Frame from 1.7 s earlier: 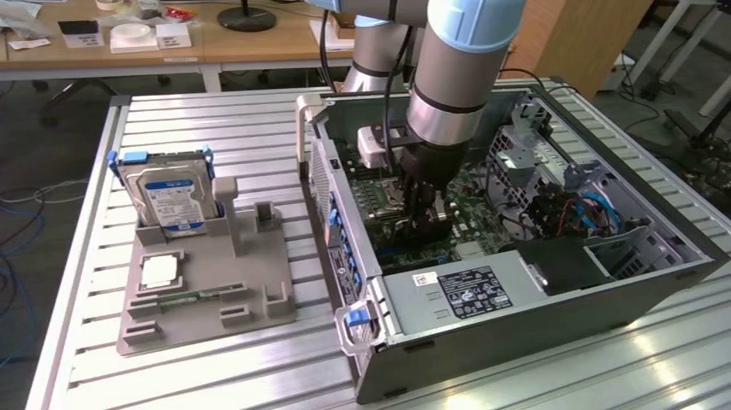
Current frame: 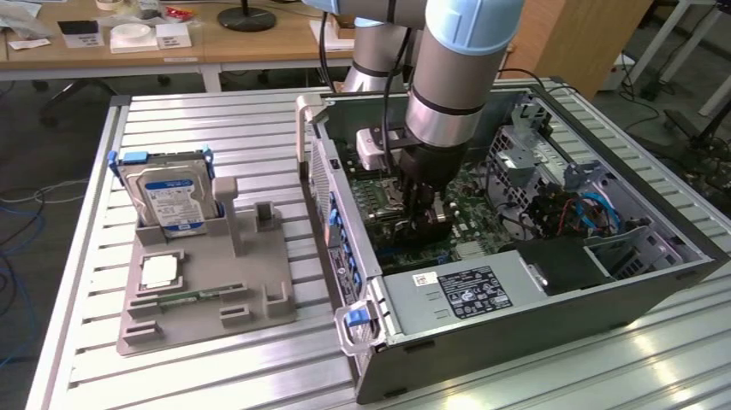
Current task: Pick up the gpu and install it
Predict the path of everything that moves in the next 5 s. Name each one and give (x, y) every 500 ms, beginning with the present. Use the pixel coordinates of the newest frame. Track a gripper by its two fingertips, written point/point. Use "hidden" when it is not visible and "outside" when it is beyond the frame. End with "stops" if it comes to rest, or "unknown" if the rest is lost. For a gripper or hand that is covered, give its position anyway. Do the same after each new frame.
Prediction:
gripper: (406, 223)/(410, 232) (406, 223)/(410, 232) (405, 218)/(412, 236) (403, 214)/(414, 240) (403, 214)/(414, 240) (403, 214)/(414, 240) (404, 213)/(414, 239) (404, 210)/(415, 236) (406, 205)/(417, 231) (407, 200)/(418, 227) (408, 197)/(419, 223)

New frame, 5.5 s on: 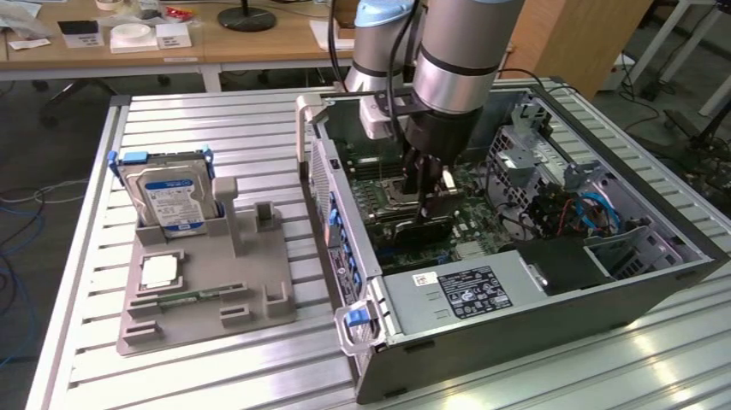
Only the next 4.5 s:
gripper: (409, 194)/(420, 220) (409, 192)/(421, 219) (407, 189)/(419, 215) (407, 187)/(419, 213) (408, 184)/(420, 210) (408, 184)/(420, 210) (408, 184)/(420, 210) (409, 188)/(418, 208) (410, 192)/(416, 204) (413, 198)/(413, 198)

